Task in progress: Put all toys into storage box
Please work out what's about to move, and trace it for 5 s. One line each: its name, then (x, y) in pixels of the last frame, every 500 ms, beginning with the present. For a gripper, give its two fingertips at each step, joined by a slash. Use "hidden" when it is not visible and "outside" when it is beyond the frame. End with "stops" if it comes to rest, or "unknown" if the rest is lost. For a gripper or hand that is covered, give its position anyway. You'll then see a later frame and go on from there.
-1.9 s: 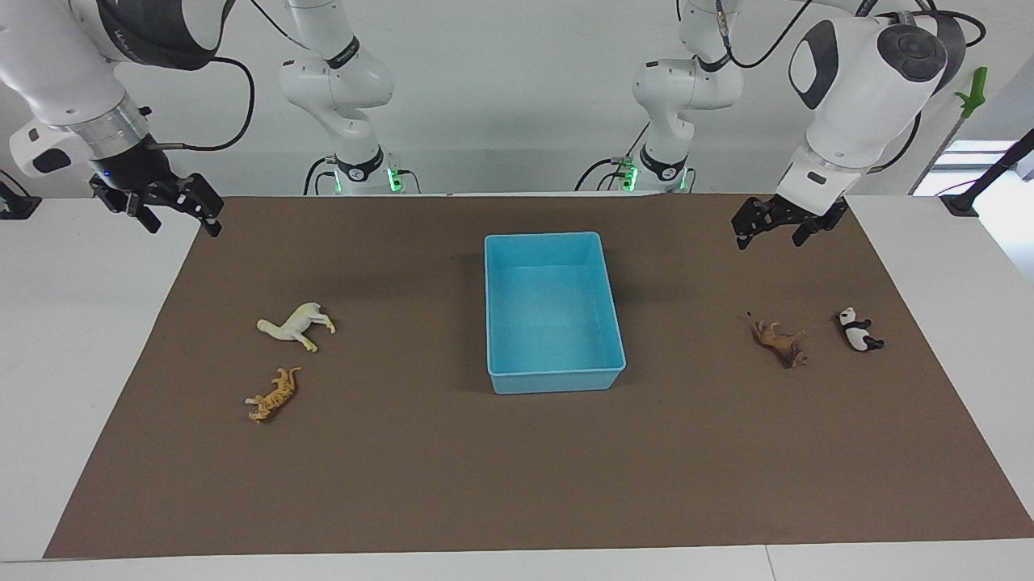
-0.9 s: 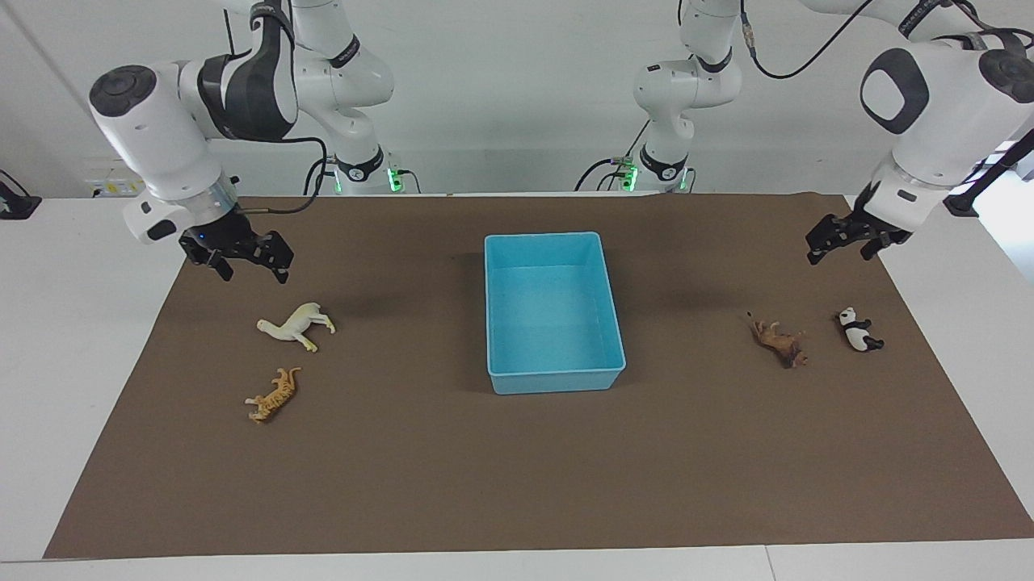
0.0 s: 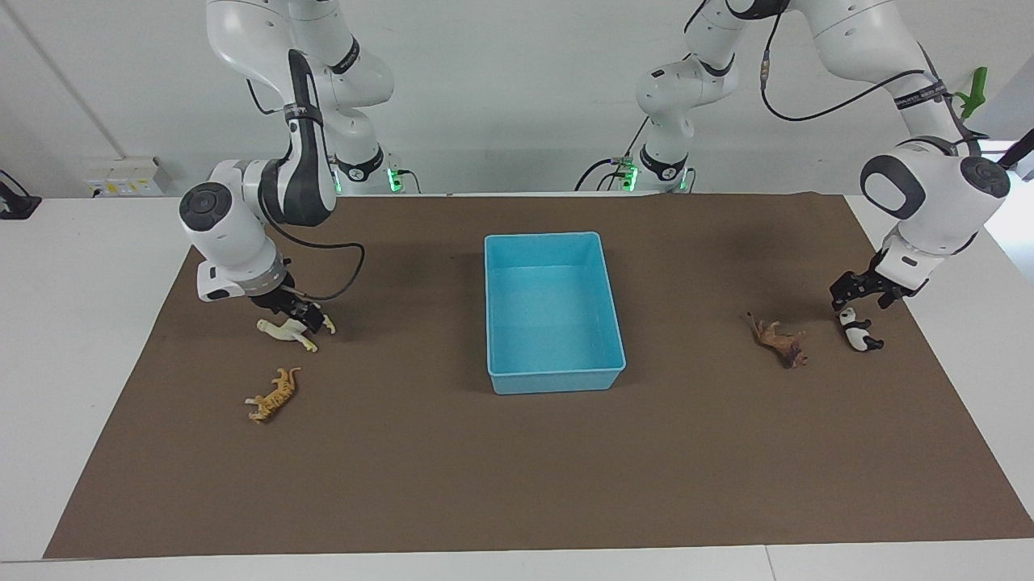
toy panda: (860, 331) (860, 331) (863, 329) (835, 315) (678, 293) (577, 289) stops
cream toy horse: (297, 326) (297, 326) (294, 326) (279, 324) (284, 327) (288, 329) (296, 329) (375, 315) (497, 303) (539, 319) (543, 328)
robot's left gripper: (839, 307)/(882, 305) (840, 331)/(883, 330) (847, 335)/(870, 335) (822, 326)/(840, 322) (637, 297)/(653, 288) (558, 292)/(573, 284) (552, 290)/(587, 270) (646, 296)/(684, 277) (752, 324)/(788, 308) (784, 337)/(810, 315) (781, 348)/(801, 324)
robot's right gripper: (279, 312)/(314, 330) (280, 311)/(314, 329) (282, 314)/(305, 327) (277, 316)/(292, 324) (283, 316)/(299, 323) (284, 318)/(300, 325) (283, 318)/(300, 325) (371, 308)/(387, 316) (507, 286)/(523, 295) (528, 304)/(548, 316) (481, 306)/(523, 327)

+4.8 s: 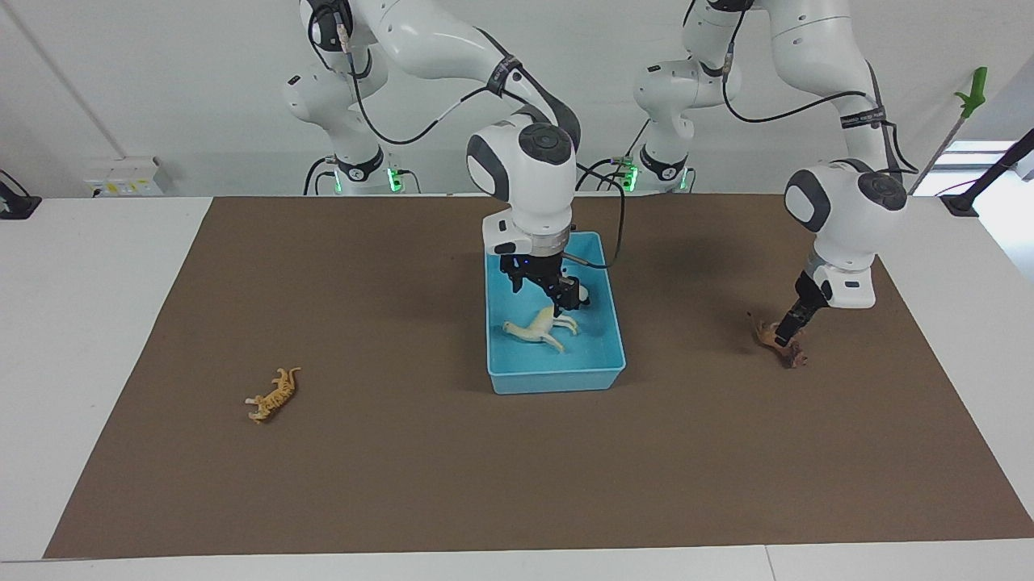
brown toy lion: (779, 342) (779, 342) (780, 341) (766, 331) (604, 307) (570, 324) (580, 339) stops
orange toy tiger: (275, 395) (275, 395) (275, 395) (275, 395) (275, 395) (275, 395) (275, 395) (287, 384) (358, 346) (488, 308) (512, 322)
robot's left gripper: (783, 344)/(805, 321) (773, 351)/(793, 327) (772, 352)/(785, 335) (756, 341)/(770, 322) (597, 318)/(615, 299) (561, 311)/(586, 289) (577, 300)/(607, 274) (695, 240)/(739, 227) (728, 233)/(777, 228) (718, 233)/(769, 231) (723, 219)/(775, 218)
robot's right gripper: (518, 293)/(555, 315) (370, 334)/(422, 344) (244, 346)/(287, 362) (245, 343)/(271, 371) (238, 368)/(264, 397) (258, 381)/(285, 409) (267, 389)/(284, 405) (281, 386)/(293, 394) (364, 338)/(379, 346) (515, 290)/(530, 297) (516, 305)/(536, 315)

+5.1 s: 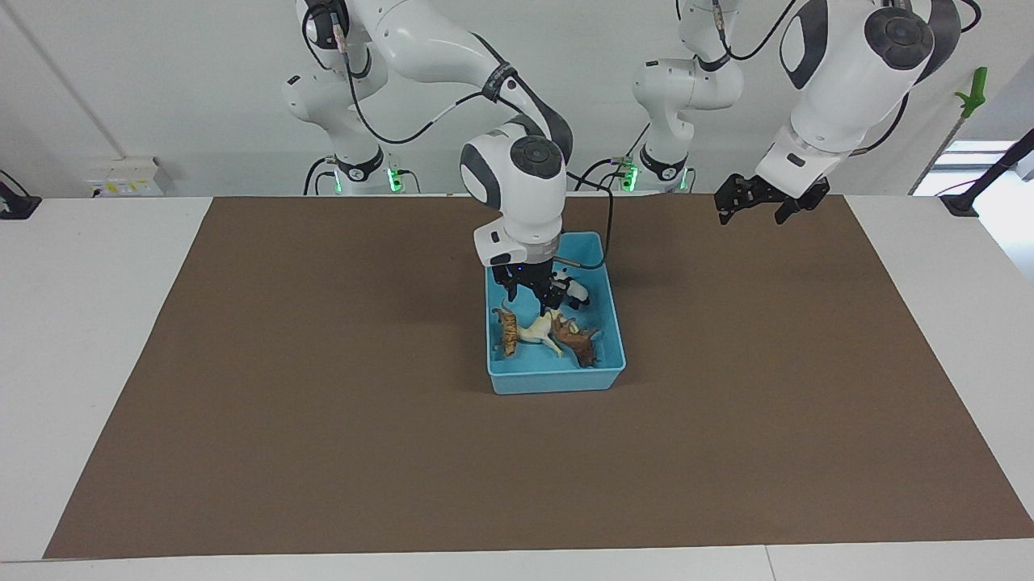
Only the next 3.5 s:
robot's right gripper: (514, 301)/(542, 314) (406, 314)/(455, 326) (252, 272)/(308, 278) (196, 220)/(249, 224) (184, 228)/(240, 230) (189, 233)/(245, 235) (187, 233)/(243, 235) (179, 232)/(237, 235)

